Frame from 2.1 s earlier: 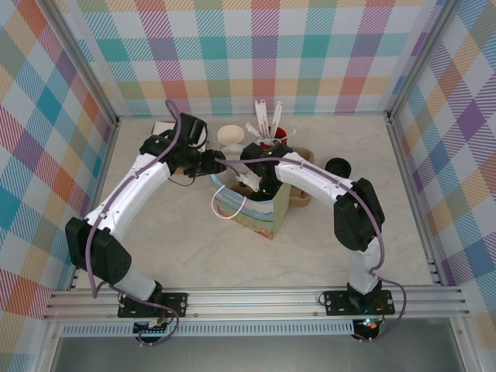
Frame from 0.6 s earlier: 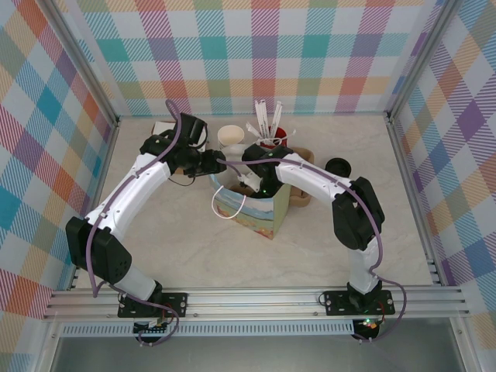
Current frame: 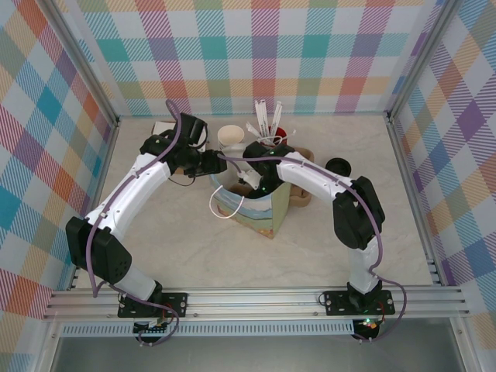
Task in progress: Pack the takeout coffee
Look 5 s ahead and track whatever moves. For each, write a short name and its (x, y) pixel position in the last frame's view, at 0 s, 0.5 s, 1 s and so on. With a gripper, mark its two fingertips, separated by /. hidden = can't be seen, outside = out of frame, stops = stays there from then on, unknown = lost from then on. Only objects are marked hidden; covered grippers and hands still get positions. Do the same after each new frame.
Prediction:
robot's left gripper: (206, 169)/(222, 166) (206, 171)/(221, 169) (205, 171)/(222, 169) (205, 172)/(222, 169) (204, 173)/(222, 170) (204, 173)/(222, 170) (204, 173)/(222, 170) (205, 173)/(224, 170) (204, 166)/(225, 162) (187, 156)/(211, 153) (152, 169)/(183, 164)
robot's right gripper: (252, 215)/(270, 199) (249, 207)/(268, 191) (247, 200)/(267, 184) (248, 199)/(268, 183) (248, 196)/(268, 180) (249, 191)/(270, 175) (249, 186)/(272, 171) (259, 172)/(284, 160) (292, 155)/(319, 153) (299, 163)/(324, 165) (302, 157)/(326, 164)

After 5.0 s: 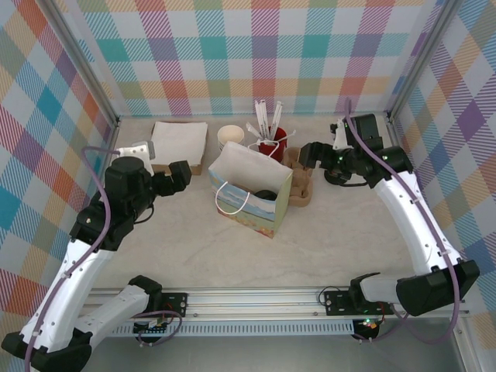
white wrapped straw: (279, 140) (279, 140) (279, 140) (279, 141) (281, 141) (289, 136) (304, 134) (299, 139) (278, 152) (254, 172) (244, 180)
robot's left gripper: (152, 169)/(183, 164) (143, 173)/(175, 168) (144, 174)/(176, 169) (145, 174)/(178, 169) (146, 174)/(178, 169) (148, 173)/(180, 169) (150, 171)/(182, 165) stops
robot's right gripper: (302, 157)/(326, 165) (298, 142)/(316, 153) (291, 129)/(302, 138) (290, 130)/(296, 135) (296, 134)/(296, 134) (307, 125)/(308, 125) (322, 125)/(323, 125) (335, 127)/(335, 127) (307, 141)/(308, 141) (271, 157)/(272, 157) (252, 167)/(254, 166)

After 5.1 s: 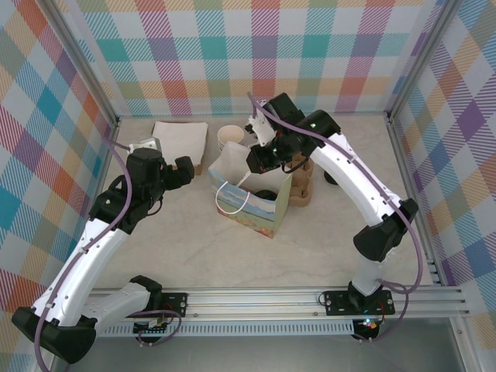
white wrapped straw: (242, 181) (250, 192) (257, 191) (261, 189) stops
robot's left gripper: (154, 170)/(184, 162) (153, 171)/(184, 162) (157, 167)/(187, 157) (146, 165)/(169, 147) (146, 179)/(161, 159) (141, 171)/(155, 155) (143, 165)/(156, 153) (148, 165)/(156, 156) (147, 160)/(154, 154) stops
robot's right gripper: (250, 168)/(252, 167) (244, 169)/(251, 166) (250, 162)/(266, 156) (269, 156)/(297, 146) (284, 159)/(315, 151) (293, 163)/(324, 157) (296, 165)/(328, 159) (296, 166)/(328, 160) (296, 166)/(328, 160) (295, 165)/(326, 160) (293, 167)/(324, 162)

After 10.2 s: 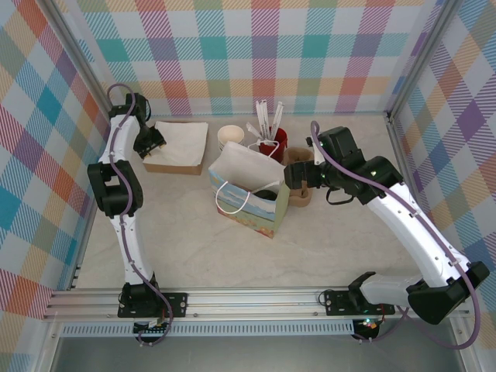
white paper napkin: (178, 143) (178, 143) (178, 143) (178, 143) (176, 141) (166, 132) (184, 111) (219, 131) (239, 145) (235, 149) (245, 147)
robot's left gripper: (150, 154)/(161, 148) (151, 153)/(160, 148) (151, 152)/(160, 148) (154, 148)/(159, 146) (156, 146)/(156, 145) (152, 115)/(152, 115) (176, 87)/(176, 87) (213, 108)/(213, 108) (231, 123)/(231, 123) (233, 123)/(233, 123) (229, 112)/(232, 127)
robot's right gripper: (290, 174)/(321, 169) (290, 174)/(321, 169) (291, 175)/(321, 170) (291, 175)/(321, 170) (291, 175)/(321, 170) (294, 168)/(325, 163) (284, 154)/(311, 136) (254, 142)/(270, 110) (230, 149)/(238, 112) (233, 155)/(236, 144) (248, 149)/(249, 148)

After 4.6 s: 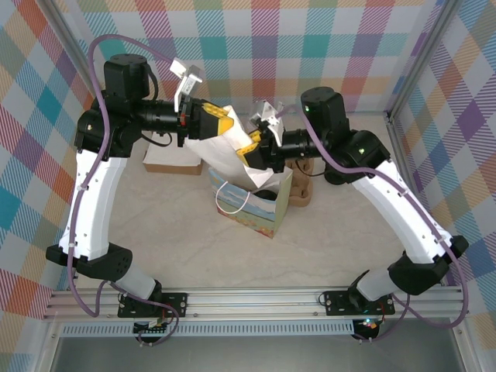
white paper napkin: (233, 149) (246, 148) (252, 153) (256, 163) (251, 170) (247, 179) (248, 182) stops
robot's left gripper: (233, 122)/(233, 122) (222, 110)/(228, 129) (172, 143)/(193, 158) (165, 154)/(187, 163) (166, 155)/(189, 163) (168, 157)/(190, 165) (169, 158)/(191, 166) (170, 158)/(192, 166) (161, 152)/(189, 156) (148, 177)/(177, 170) (144, 193)/(173, 185)
robot's right gripper: (237, 155)/(238, 149) (251, 149)/(251, 148) (255, 150)/(255, 150) (254, 164)/(254, 163) (246, 170)/(246, 169) (243, 178)/(243, 178) (247, 192)/(247, 191) (241, 189)/(248, 180) (248, 175)/(264, 156) (305, 167)/(335, 157) (331, 193)/(360, 194)

